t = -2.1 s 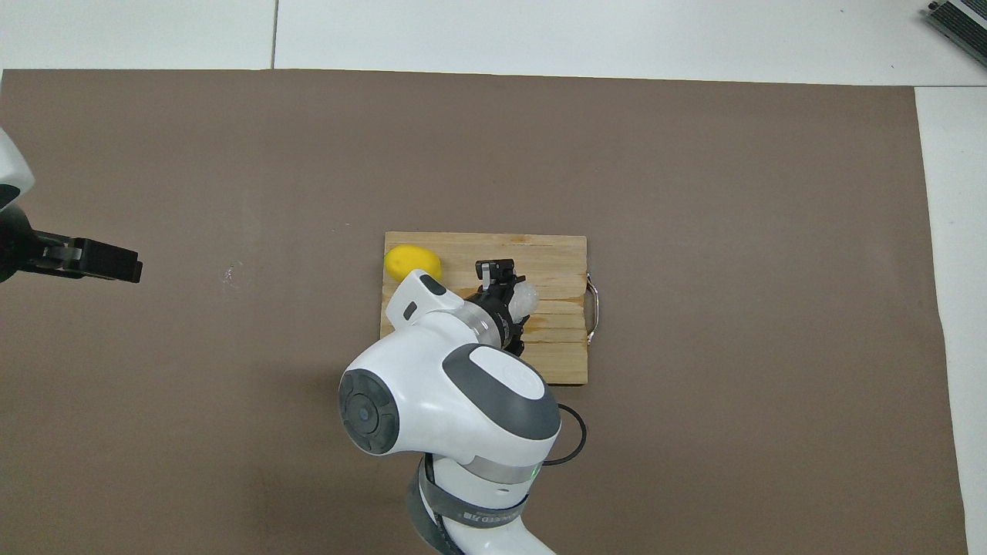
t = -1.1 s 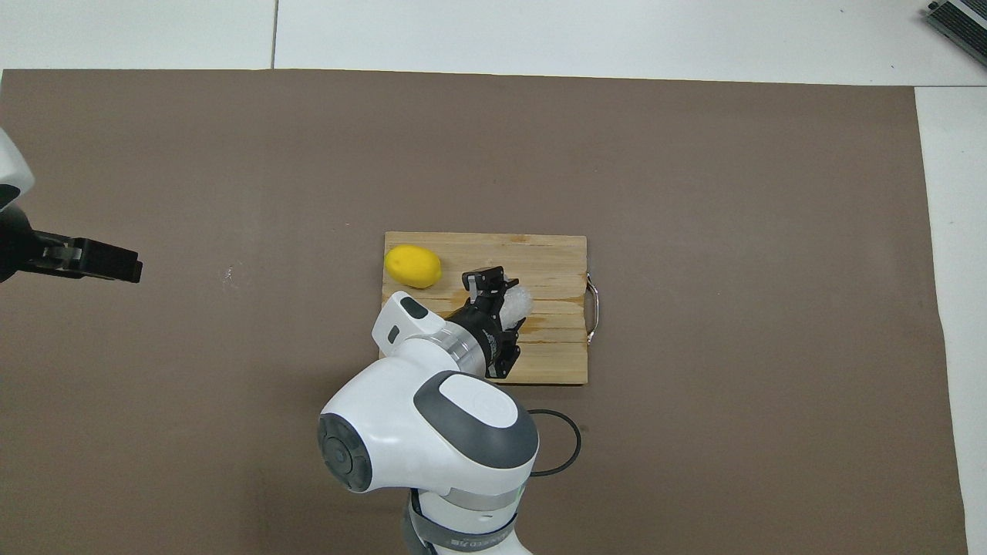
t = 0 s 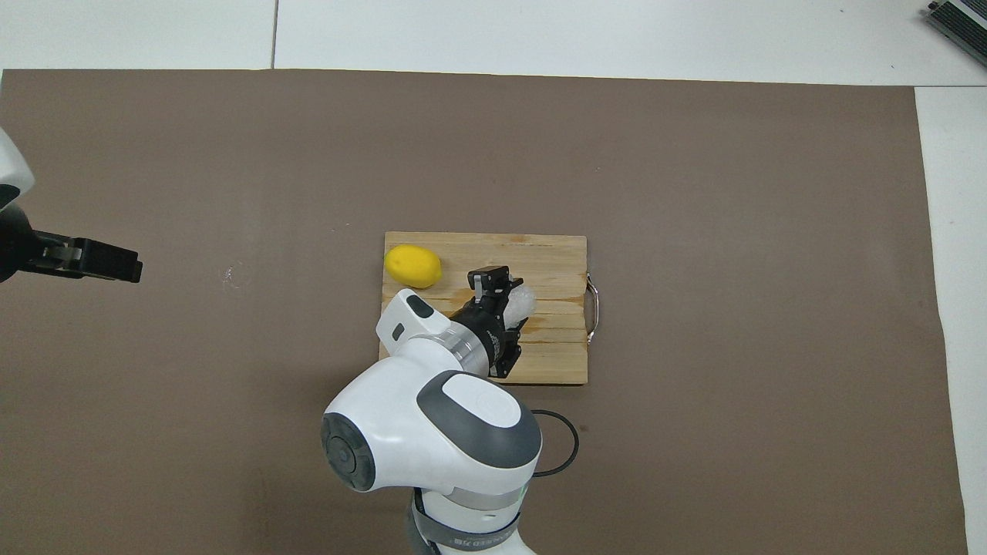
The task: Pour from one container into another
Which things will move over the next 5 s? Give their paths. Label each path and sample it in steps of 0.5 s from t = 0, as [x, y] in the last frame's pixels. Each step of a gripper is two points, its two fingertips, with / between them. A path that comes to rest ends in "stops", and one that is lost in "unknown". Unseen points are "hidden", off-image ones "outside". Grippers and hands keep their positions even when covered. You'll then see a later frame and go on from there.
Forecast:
small clear glass: [512, 304] [522, 307] [529, 308] hidden hidden [615, 256] [665, 266] [693, 279] [698, 289] [707, 295] [711, 298]
robot's right gripper: [517, 279]/[522, 312] [526, 284]/[527, 318] [532, 290]/[528, 325] [560, 272]/[555, 309] [584, 255]/[575, 290] [625, 248]/[617, 281] [676, 256]/[672, 287] [692, 268]/[690, 298] [690, 276]/[689, 305] [707, 284]/[706, 314] [712, 270]/[710, 322]

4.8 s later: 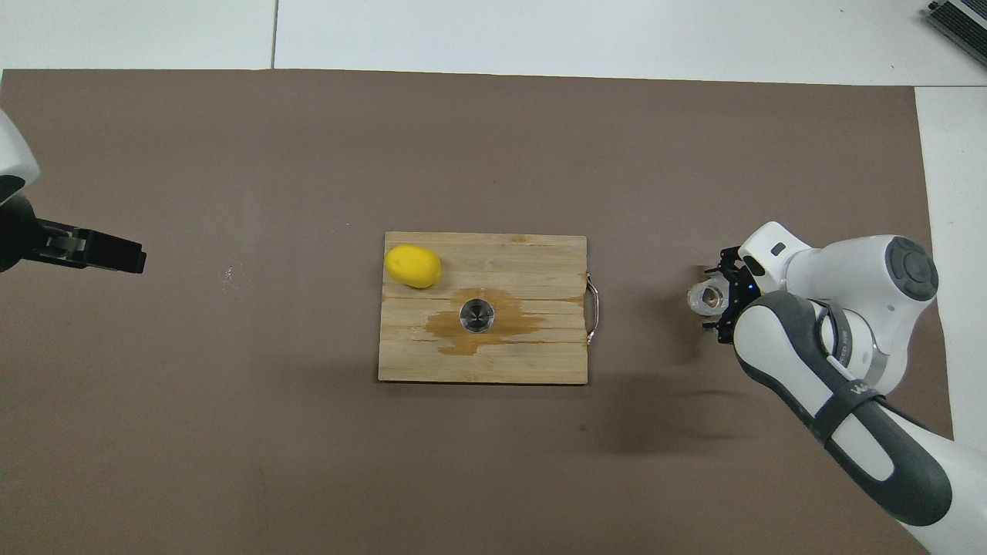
robot's right gripper: [709, 276]/[708, 322] [714, 266]/[712, 319] [720, 262]/[718, 317] [730, 263]/[728, 322] [759, 231]/[754, 298] [792, 212]/[781, 281] [833, 211]/[791, 271] [857, 227]/[782, 246] [864, 256]/[782, 244] [894, 287]/[806, 273] [886, 289]/[797, 277]

